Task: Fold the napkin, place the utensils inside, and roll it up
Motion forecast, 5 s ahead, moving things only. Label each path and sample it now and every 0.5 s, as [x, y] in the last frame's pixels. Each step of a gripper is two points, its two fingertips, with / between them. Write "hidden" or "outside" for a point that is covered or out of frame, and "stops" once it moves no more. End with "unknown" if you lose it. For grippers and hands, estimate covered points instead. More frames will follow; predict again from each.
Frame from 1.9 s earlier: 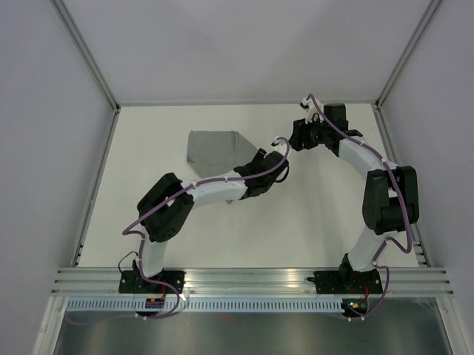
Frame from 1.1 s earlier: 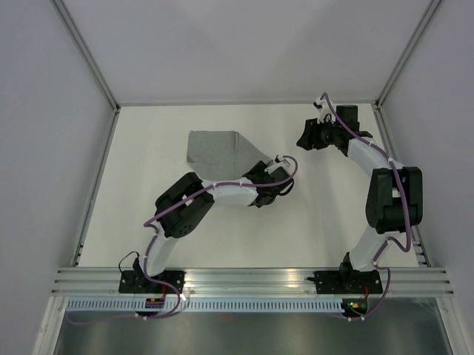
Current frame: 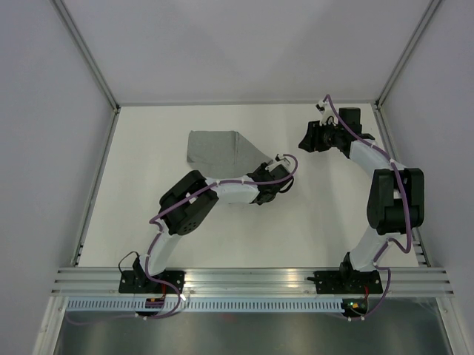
grey cloth napkin: [228, 161] [228, 161] [230, 163] [247, 174] [256, 186] [262, 193] stops
robot's left gripper: [248, 178]/[251, 180] [248, 178]/[249, 179] [251, 183]/[252, 184] [263, 200]/[264, 201] [271, 217]/[272, 218] [271, 221]/[272, 222] [272, 225]/[272, 226] [272, 226]/[272, 227] [270, 226]/[271, 226] [263, 223]/[265, 226] [241, 188]/[245, 191]
robot's right gripper: [300, 145]/[308, 143] [300, 147]/[308, 145] [302, 150]/[310, 147] [305, 158]/[313, 153] [304, 188]/[310, 177] [290, 220]/[292, 205] [281, 232]/[280, 216] [275, 231]/[274, 219] [274, 225]/[274, 225] stops

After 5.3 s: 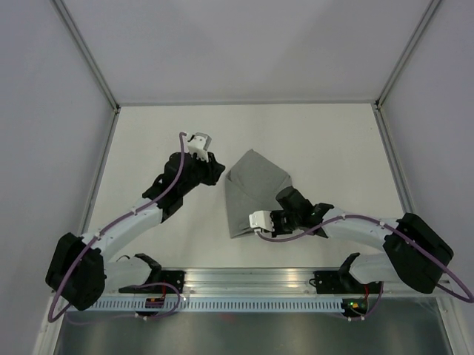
robot's left gripper: [220, 165]/[224, 166] [212, 161]/[217, 163] [226, 168]/[232, 172] [236, 177]/[242, 183] [262, 213]/[265, 223] [268, 223]/[270, 235] [268, 218]/[271, 229] [273, 223]/[273, 225] stops
robot's right gripper: [269, 227]/[269, 227] [266, 222]/[266, 222] [268, 222]/[268, 222] [273, 225]/[273, 225] [273, 224]/[273, 224] [273, 224]/[273, 224] [273, 224]/[273, 224] [274, 224]/[274, 224] [275, 223]/[275, 223] [273, 202]/[275, 197] [294, 188]/[299, 180]

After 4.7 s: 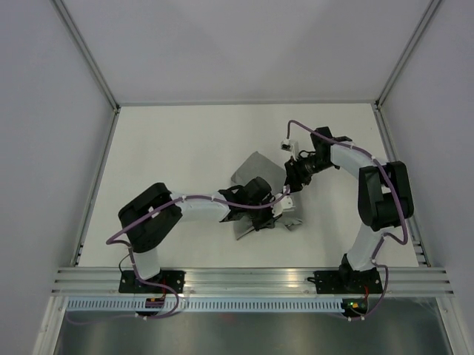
grey cloth napkin: [266, 197] [267, 199] [266, 199] [266, 199] [266, 199] [265, 200] [268, 198] [271, 195] [273, 193] [278, 195] [280, 194]
robot's left gripper: [274, 226]/[274, 226] [275, 228]/[275, 228] [275, 228]/[275, 228] [276, 229]/[276, 229] [275, 229]/[275, 229] [275, 228]/[275, 228] [271, 202]/[274, 204] [249, 176]/[253, 177] [244, 170]/[251, 173] [275, 201]/[280, 211] [282, 220]/[284, 233]
robot's right gripper: [282, 192]/[286, 187] [297, 194]/[303, 182] [294, 229]/[295, 210] [283, 240]/[280, 221] [278, 233]/[277, 217] [278, 227]/[278, 226] [281, 227]/[281, 226] [285, 222]/[285, 221] [288, 220]/[288, 220] [291, 222]/[291, 221] [293, 222]/[293, 222]

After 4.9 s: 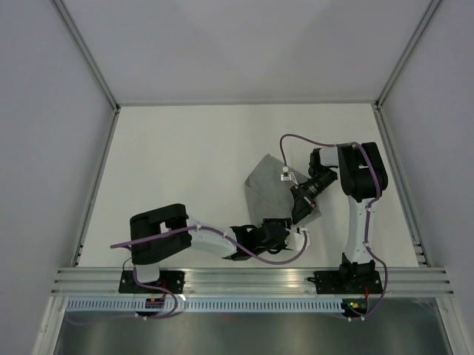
grey cloth napkin: [280, 195] [283, 194] [285, 194] [287, 197] [288, 200] [289, 201] [288, 201] [287, 201] [285, 202] [284, 204] [285, 207]
robot's left gripper: [281, 220]/[283, 233] [288, 222]/[288, 228] [289, 224]/[289, 225] [288, 228]/[288, 230] [287, 230]/[287, 231] [287, 230]/[287, 232] [287, 230]/[288, 231] [290, 230]/[291, 232] [290, 228]/[290, 229] [291, 229]/[291, 229] [290, 233]/[291, 234]
robot's right gripper: [293, 222]/[293, 222] [294, 222]/[294, 222] [295, 220]/[295, 219] [304, 178]/[311, 170] [319, 189]/[329, 183] [322, 204]/[333, 200] [318, 207]/[323, 206] [317, 201]/[318, 201] [313, 197]/[313, 196] [310, 191]/[312, 190] [313, 172]/[321, 168]

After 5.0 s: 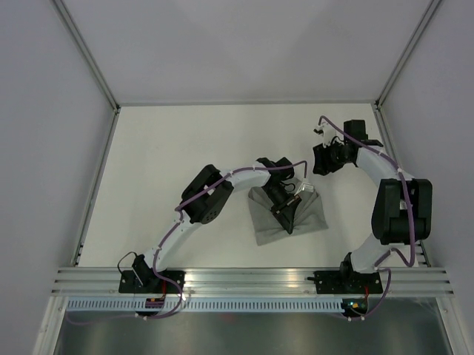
grey cloth napkin: [285, 207] [285, 207] [285, 207] [285, 207] [285, 205] [287, 200] [290, 195] stops
robot's left gripper: [290, 233]/[291, 234] [290, 233]/[290, 233] [290, 233]/[290, 233] [289, 232]/[289, 232] [288, 231]/[288, 231] [281, 212]/[284, 212] [258, 181]/[264, 182] [253, 188]/[263, 194] [260, 213]/[270, 223] [287, 214]/[290, 229] [283, 215]/[284, 230]
robot's right gripper: [314, 171]/[322, 167] [307, 207]/[310, 194] [298, 233]/[297, 218] [293, 240]/[292, 225] [291, 231]/[291, 228] [289, 225]/[289, 223] [293, 220]/[293, 218] stops

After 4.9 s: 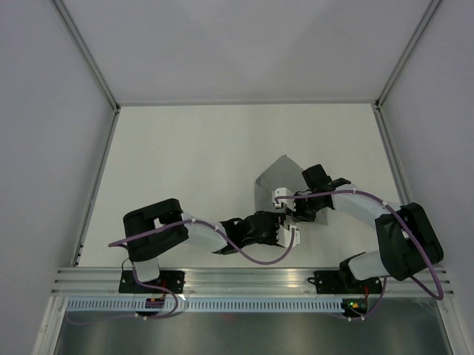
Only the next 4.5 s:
grey cloth napkin: [290, 195] [290, 195] [292, 192] [294, 191] [296, 191] [298, 192] [301, 192] [301, 192] [296, 191] [293, 189]
robot's left gripper: [281, 215]/[282, 231] [285, 212]/[285, 225] [286, 215]/[287, 218] [289, 215]/[289, 217] [292, 215]/[292, 218] [292, 217]/[292, 219] [294, 216]/[294, 219] [292, 216]/[293, 218] [287, 214]/[288, 216] [284, 214]/[284, 215]
robot's right gripper: [293, 220]/[293, 218] [293, 219]/[293, 218] [296, 217]/[296, 215] [304, 214]/[308, 200] [309, 212]/[315, 195] [308, 198]/[317, 183] [327, 176]/[342, 169] [319, 176]/[326, 173] [291, 165]/[293, 163] [299, 153]/[310, 148]

